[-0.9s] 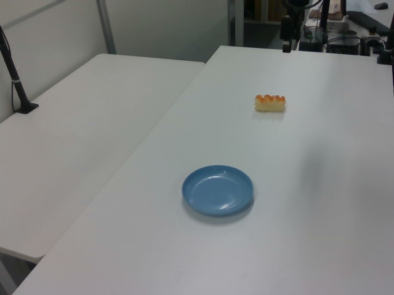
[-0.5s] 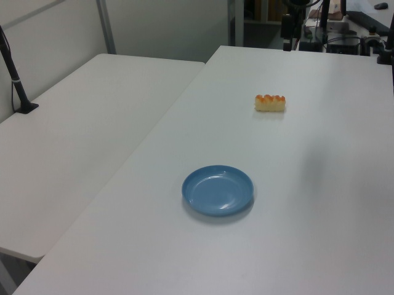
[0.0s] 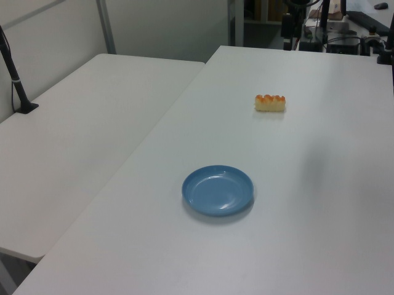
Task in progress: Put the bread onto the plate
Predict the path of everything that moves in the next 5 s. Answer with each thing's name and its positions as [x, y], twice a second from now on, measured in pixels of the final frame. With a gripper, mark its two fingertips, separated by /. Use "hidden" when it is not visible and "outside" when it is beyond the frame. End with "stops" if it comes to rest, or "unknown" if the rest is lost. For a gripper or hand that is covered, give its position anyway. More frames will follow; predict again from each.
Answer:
yellow bread with orange top: [270, 103] [270, 103] [270, 103] [270, 103] [270, 104] [262, 105] [243, 115] [229, 145] [219, 172] [215, 183] [213, 191]
gripper: [297, 38]/[288, 50] [289, 42]/[283, 55] [276, 60]/[270, 73] [277, 85]/[271, 98] [274, 97]/[269, 109] [268, 103]/[266, 109] [245, 115]/[242, 121] [231, 145]/[225, 153] [223, 173]/[216, 182] [226, 173]/[212, 190] [225, 140]/[210, 156]

